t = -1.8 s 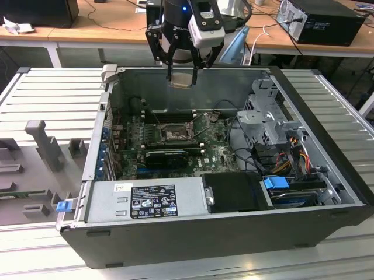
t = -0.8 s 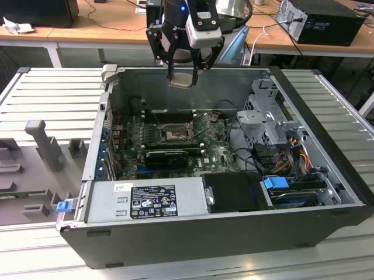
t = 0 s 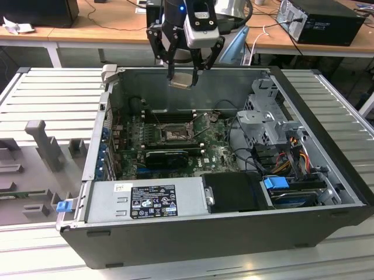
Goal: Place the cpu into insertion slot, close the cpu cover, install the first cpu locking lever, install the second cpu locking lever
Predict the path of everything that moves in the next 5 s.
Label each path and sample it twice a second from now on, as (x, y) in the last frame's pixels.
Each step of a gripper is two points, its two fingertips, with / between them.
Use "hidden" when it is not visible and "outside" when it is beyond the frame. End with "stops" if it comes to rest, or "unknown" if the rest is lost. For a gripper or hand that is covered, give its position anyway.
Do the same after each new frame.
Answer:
gripper: (193, 84)/(173, 79) (193, 84)/(173, 79) (193, 85)/(174, 79) (193, 85)/(174, 79) (194, 86)/(175, 79) (194, 86)/(176, 79) (194, 87)/(177, 79) (194, 87)/(177, 79) (194, 88)/(179, 79) stops

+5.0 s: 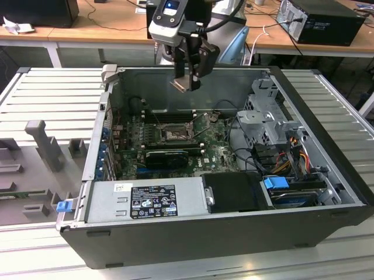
square silver CPU: (185, 83) (185, 84) (186, 84) (186, 84) (186, 85) (187, 85) (187, 86) (187, 86) (187, 87) (187, 89) (187, 92)
gripper: (193, 90)/(180, 79) (193, 90)/(181, 79) (193, 90)/(182, 79) (192, 91)/(183, 80) (192, 91)/(183, 80) (191, 92)/(184, 80) (191, 92)/(185, 80) (190, 93)/(185, 81) (189, 94)/(186, 82) (189, 95)/(186, 83) (189, 99)/(186, 87)

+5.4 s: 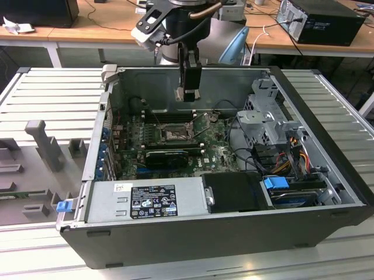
square silver CPU: (187, 95) (187, 98) (186, 101) (186, 103) (186, 106) (186, 109) (185, 111) (185, 113) (185, 114) stops
gripper: (189, 101)/(186, 89) (188, 104)/(186, 92) (188, 107)/(186, 95) (188, 110)/(185, 97) (187, 112)/(185, 100) (187, 115)/(185, 103) (187, 118)/(185, 105) (187, 120)/(184, 107) (186, 121)/(184, 109) stops

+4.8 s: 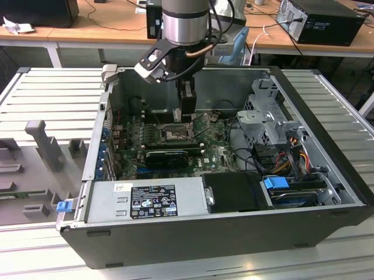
square silver CPU: (184, 116) (184, 118) (183, 119) (183, 121) (182, 123) (182, 124) (181, 125) (181, 126) (179, 127) stops
gripper: (186, 122)/(184, 110) (185, 124)/(183, 112) (185, 125)/(183, 113) (184, 127)/(182, 115) (183, 129)/(181, 117) (183, 130)/(181, 118) (183, 131)/(181, 120) (182, 132)/(180, 120) (178, 134)/(176, 122) stops

